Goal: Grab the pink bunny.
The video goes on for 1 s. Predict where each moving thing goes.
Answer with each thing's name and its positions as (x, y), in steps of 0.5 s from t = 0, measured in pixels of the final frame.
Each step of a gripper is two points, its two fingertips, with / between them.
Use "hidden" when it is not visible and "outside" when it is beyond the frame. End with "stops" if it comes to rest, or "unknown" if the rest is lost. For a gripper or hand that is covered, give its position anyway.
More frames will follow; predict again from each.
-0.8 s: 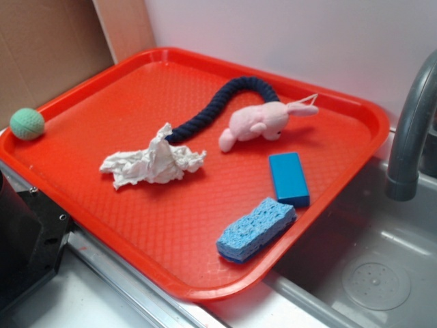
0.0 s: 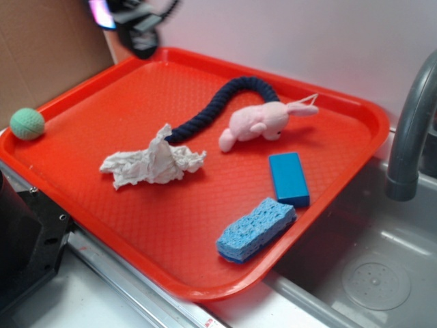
black robot gripper: (144, 56)/(108, 29) (237, 102)/(205, 73) (268, 142)/(236, 108)

